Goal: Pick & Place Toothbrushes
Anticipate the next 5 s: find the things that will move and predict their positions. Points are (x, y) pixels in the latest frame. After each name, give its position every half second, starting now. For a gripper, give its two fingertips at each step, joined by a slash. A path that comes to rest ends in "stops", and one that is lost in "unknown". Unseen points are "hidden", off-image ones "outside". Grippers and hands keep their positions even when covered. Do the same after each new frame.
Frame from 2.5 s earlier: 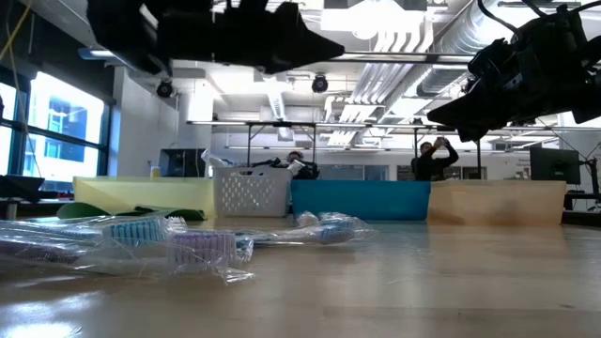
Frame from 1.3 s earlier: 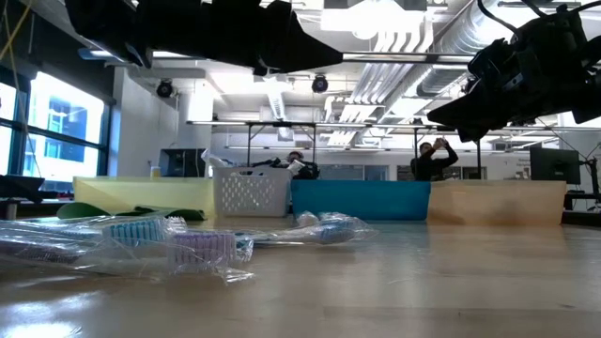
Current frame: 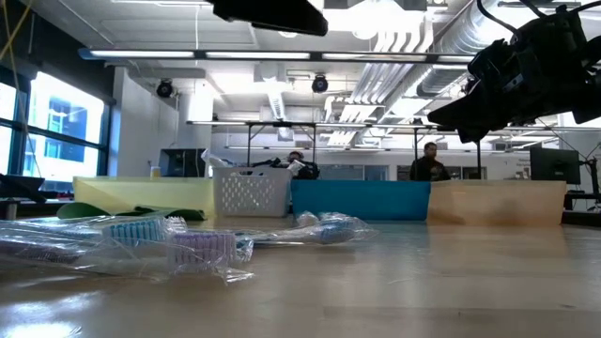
robot's left gripper: (327, 31)/(328, 27) (310, 70)/(311, 63) (314, 123)/(315, 119) (321, 117)/(323, 110) (330, 117)/(333, 109) (344, 164)/(347, 164) (338, 170)/(340, 172) (351, 161)/(359, 164) (352, 167)/(356, 166) (325, 184)/(325, 186) (322, 194)/(323, 197)

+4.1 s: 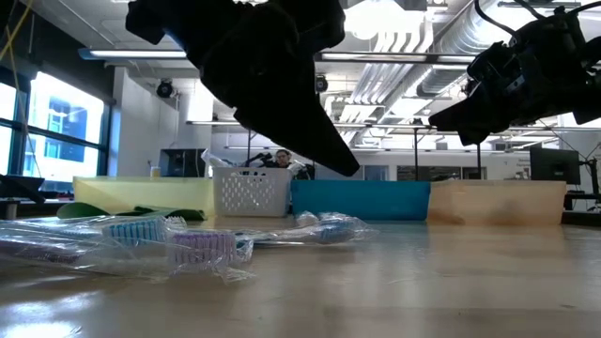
robot's left gripper: (350, 169)/(353, 169) (324, 185)/(324, 187) (323, 200)/(325, 204) (323, 236)/(327, 247) stops

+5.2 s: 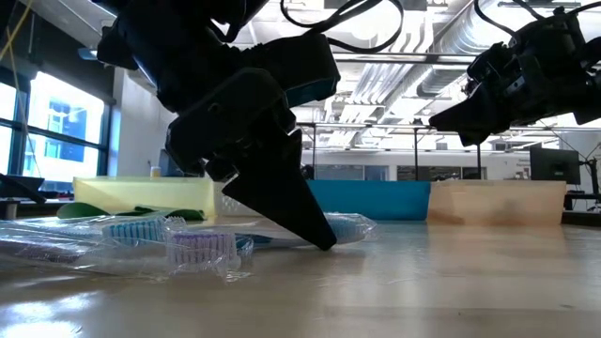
blue toothbrush in clear wrapper: (254, 237) (290, 201) (290, 129) (283, 82) (280, 91) (291, 89) (314, 70) (330, 97) (343, 133) (347, 155) (343, 162)
robot's left gripper: (328, 238)/(329, 241) (361, 209)/(361, 209) (360, 136)/(360, 136) (326, 80)/(326, 80) (313, 94)/(313, 94) (313, 87)/(313, 87) (339, 50)/(339, 51) (362, 65)/(362, 65) (376, 112)/(376, 112) (383, 132)/(383, 132) (374, 151)/(374, 151)
robot's right gripper: (429, 122)/(429, 122) (430, 122)/(430, 122) (432, 125)/(431, 125) (433, 127)/(432, 127) (432, 131)/(432, 132) (424, 133)/(424, 133) (423, 124)/(423, 124) (422, 112)/(422, 112) (423, 112)/(423, 112) (425, 119)/(425, 119) (425, 120)/(425, 120)

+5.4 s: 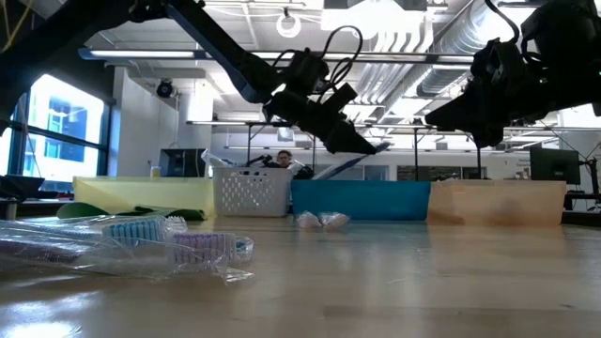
robot's left gripper: (374, 151)/(375, 152) (375, 147)/(376, 150) (374, 147)/(376, 150) (384, 138)/(384, 139) (383, 94)/(382, 95) (324, 89)/(324, 91) (279, 66)/(276, 68) (276, 67)/(272, 70) (276, 67)/(272, 70) (276, 67)/(273, 69) (251, 58)/(251, 58)
robot's right gripper: (425, 119)/(425, 119) (425, 119)/(425, 120) (425, 119)/(425, 120) (425, 120)/(425, 120) (425, 120)/(425, 120) (426, 124)/(426, 124) (426, 123)/(426, 123) (428, 128)/(428, 128) (429, 124)/(429, 124) (429, 100)/(429, 100) (414, 86)/(414, 86)

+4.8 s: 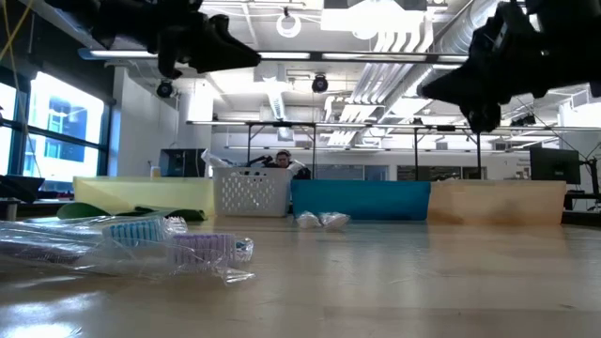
white toothbrush in clear wrapper: (333, 221) (333, 221) (333, 221) (333, 221) (333, 221) (333, 221) (333, 221) (333, 221) (331, 220) (325, 220) (319, 221)
white toothbrush in clear wrapper: (307, 221) (307, 221) (307, 221) (307, 221) (307, 221) (307, 221) (307, 221) (307, 221) (305, 221) (300, 220) (292, 220)
robot's left gripper: (262, 60)/(260, 62) (231, 60)/(231, 60) (211, 51)/(211, 51) (207, 50)/(206, 50) (207, 50)/(207, 50) (208, 58)/(208, 58) stops
robot's right gripper: (422, 93)/(422, 93) (387, 82)/(387, 83) (353, 120)/(353, 120) (327, 123)/(327, 123) (305, 119)/(305, 119) (323, 141)/(333, 148) (325, 191)/(336, 197) (322, 206)/(332, 210) (326, 208)/(336, 213) (313, 218)/(323, 223) (318, 222)/(318, 222)

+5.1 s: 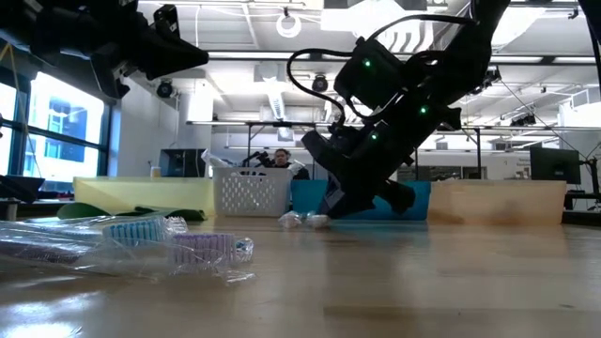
white toothbrush in clear wrapper: (317, 221) (332, 181) (340, 129) (332, 99) (324, 83) (319, 70) stops
robot's left gripper: (208, 58)/(208, 59) (209, 58)/(209, 58) (215, 23)/(215, 23) (216, 41)/(216, 41) (217, 63)/(217, 63) (219, 64)/(219, 64) (239, 71)/(239, 63) (272, 52)/(270, 38) (294, 50)/(292, 35) (296, 51)/(294, 37) (299, 43)/(297, 28)
robot's right gripper: (317, 222)/(317, 222) (326, 180)/(326, 180) (338, 121)/(338, 121) (333, 93)/(333, 93) (323, 74)/(323, 75) (318, 61)/(318, 61) (318, 61)/(318, 61) (317, 59)/(317, 59) (317, 58)/(317, 58) stops

